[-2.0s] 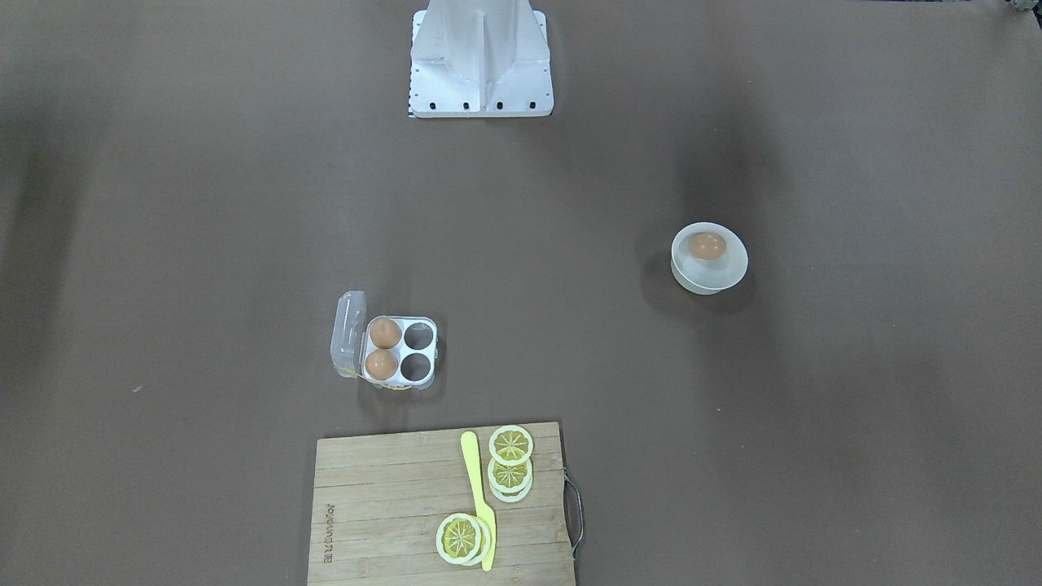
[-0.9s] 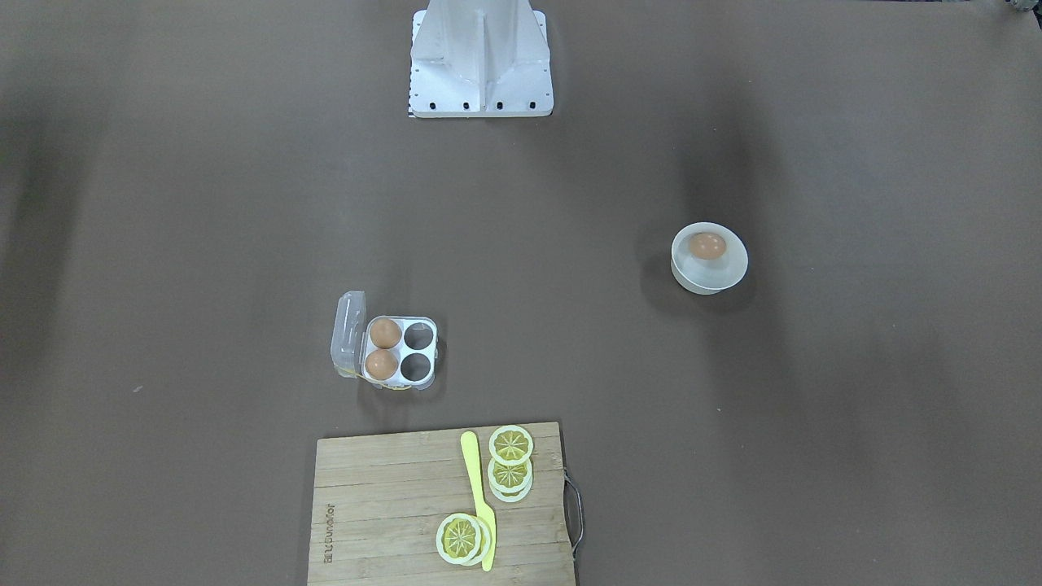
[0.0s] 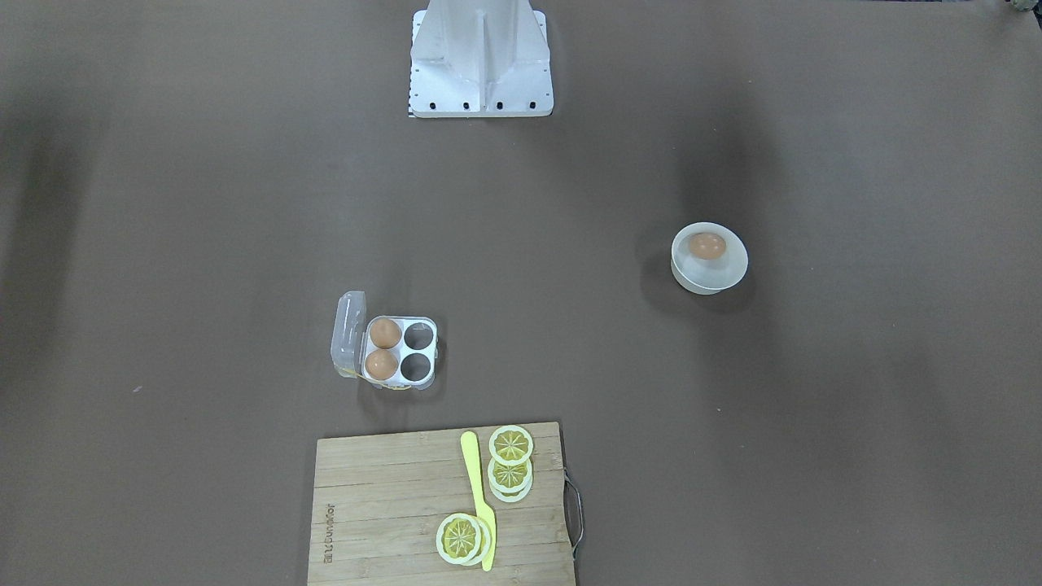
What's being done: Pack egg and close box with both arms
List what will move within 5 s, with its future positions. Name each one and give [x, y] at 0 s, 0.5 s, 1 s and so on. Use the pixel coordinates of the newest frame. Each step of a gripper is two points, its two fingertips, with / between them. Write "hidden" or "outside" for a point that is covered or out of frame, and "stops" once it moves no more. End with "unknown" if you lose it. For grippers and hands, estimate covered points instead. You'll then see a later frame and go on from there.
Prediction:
brown egg: [707, 246] [707, 246] [707, 246] [707, 246] [707, 246] [707, 246] [707, 246] [708, 246] [708, 246] [698, 238] [688, 230]
robot's left gripper: outside outside [976, 246]/[915, 211] [784, 278]/[740, 234] [765, 290]/[735, 246] [739, 281]/[716, 239] [726, 275]/[707, 236] [721, 272]/[703, 234] [721, 273]/[702, 235] [716, 261]/[703, 238] [704, 238]/[690, 216]

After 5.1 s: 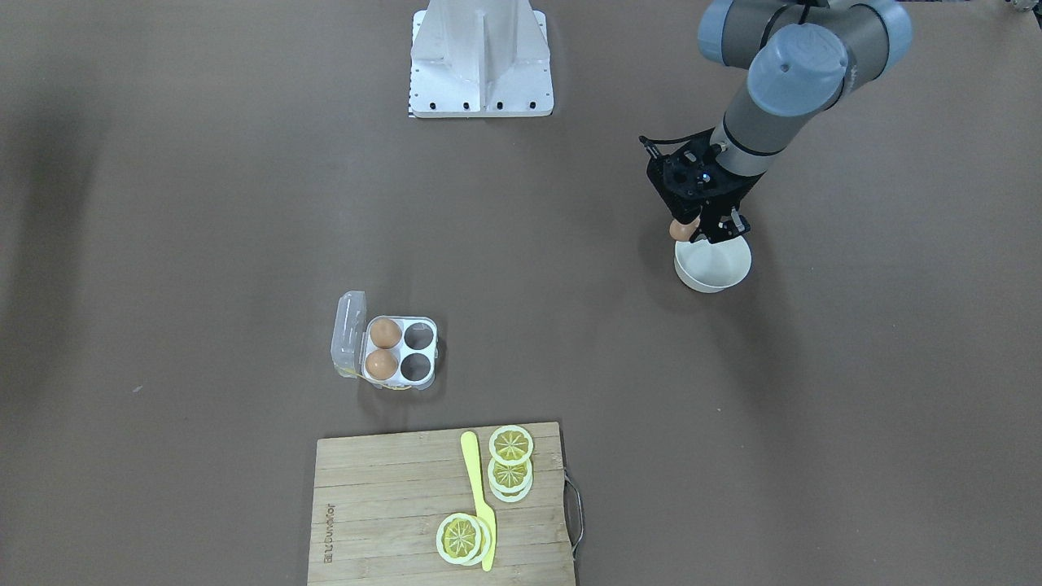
brown egg: [685, 228] [611, 261] [537, 295] [487, 303] [437, 311] [411, 319] [413, 324] [407, 323] [401, 322] [407, 326] [413, 330]
robot's left gripper: [692, 240]/[677, 218] [626, 261]/[606, 239] [542, 306]/[525, 282] [453, 303]/[439, 281] [416, 316]/[402, 294] [421, 329]/[406, 308] [423, 332]/[409, 312] [416, 333]/[400, 313] [410, 330]/[393, 311] [416, 333]/[388, 307] [430, 340]/[386, 301]

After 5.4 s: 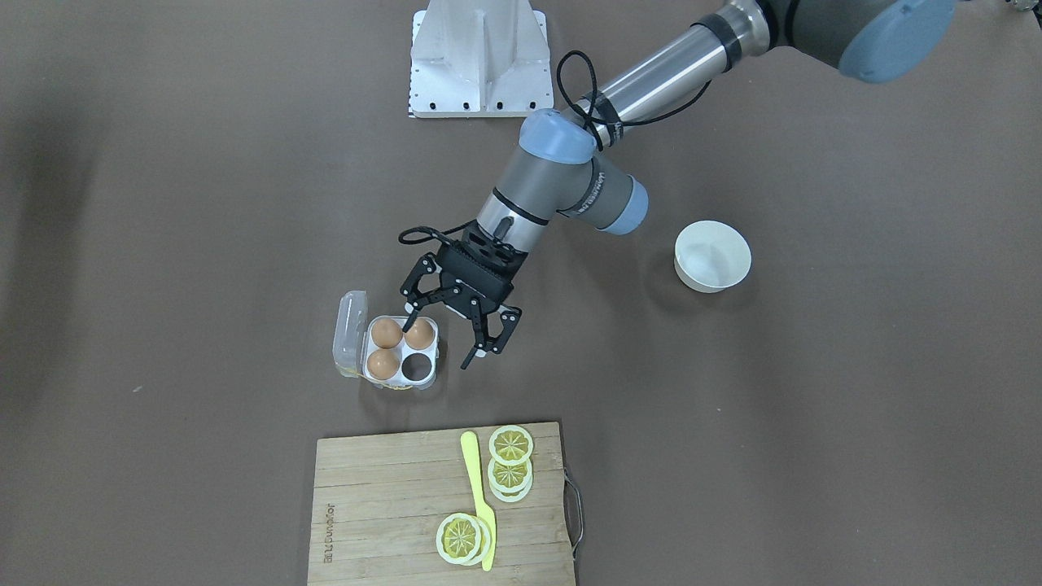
robot's left gripper: [463, 366]/[410, 332] [638, 370]/[575, 352] [875, 372]/[810, 356] [1035, 338]/[980, 327] outside outside outside outside outside outside outside
robot's right gripper: outside outside [97, 297]/[27, 308] [228, 302]/[199, 306] [280, 316]/[280, 316] [351, 324]/[351, 324] [385, 326]/[385, 326] [202, 338]/[202, 338] outside outside outside

